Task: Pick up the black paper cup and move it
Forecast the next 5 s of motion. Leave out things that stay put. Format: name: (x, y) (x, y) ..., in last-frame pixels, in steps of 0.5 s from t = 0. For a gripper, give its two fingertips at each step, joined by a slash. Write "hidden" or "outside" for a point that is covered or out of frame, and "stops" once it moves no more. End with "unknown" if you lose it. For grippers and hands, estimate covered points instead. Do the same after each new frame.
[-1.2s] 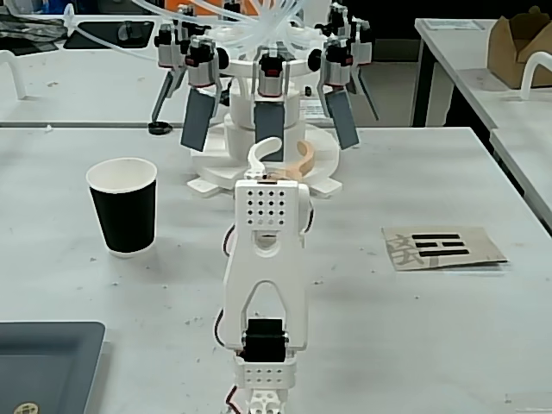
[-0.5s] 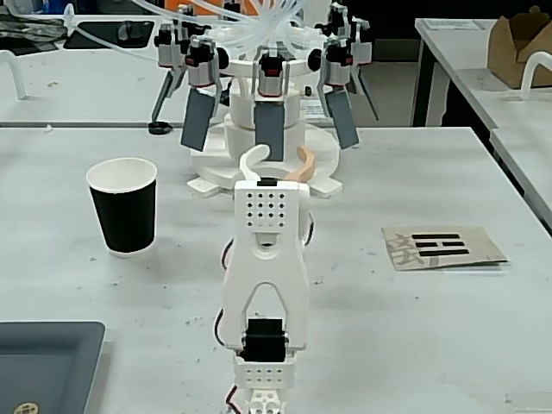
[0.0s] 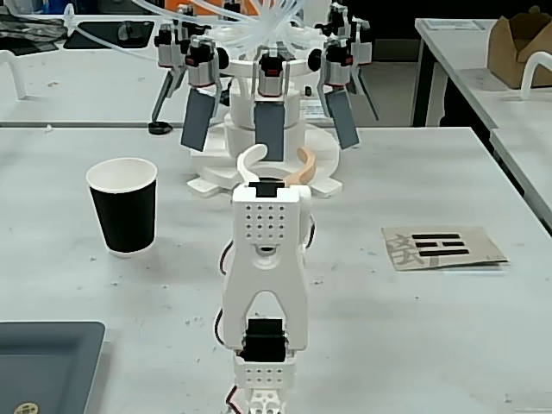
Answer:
white and tan robot gripper: (264, 149)/(301, 152) (234, 160)/(295, 162) (179, 179)/(267, 175) (147, 201)/(246, 188) (118, 204)/(223, 183) (99, 199)/(203, 176) (88, 198)/(186, 175) (77, 200)/(172, 174) (64, 202)/(158, 175) (56, 205)/(148, 180) (67, 198)/(147, 180)

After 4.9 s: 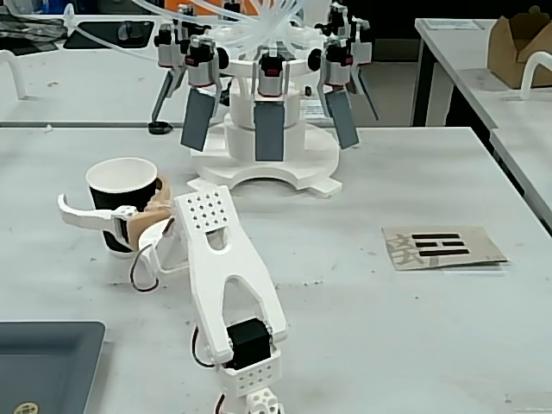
black paper cup: (124, 206) (124, 206) (126, 205) (129, 204) (144, 201) (159, 198) (173, 195) (204, 184) (235, 174) (252, 170) (260, 169)
white and tan robot gripper: (63, 199)/(147, 180) (81, 191)/(147, 181) (100, 184)/(147, 179) (110, 181)/(147, 179) (126, 177)/(163, 176) (142, 174)/(178, 173) (158, 170)/(193, 170) (191, 160)/(226, 160) (225, 150)/(259, 150) (245, 147)/(278, 148) (254, 146)/(286, 148)

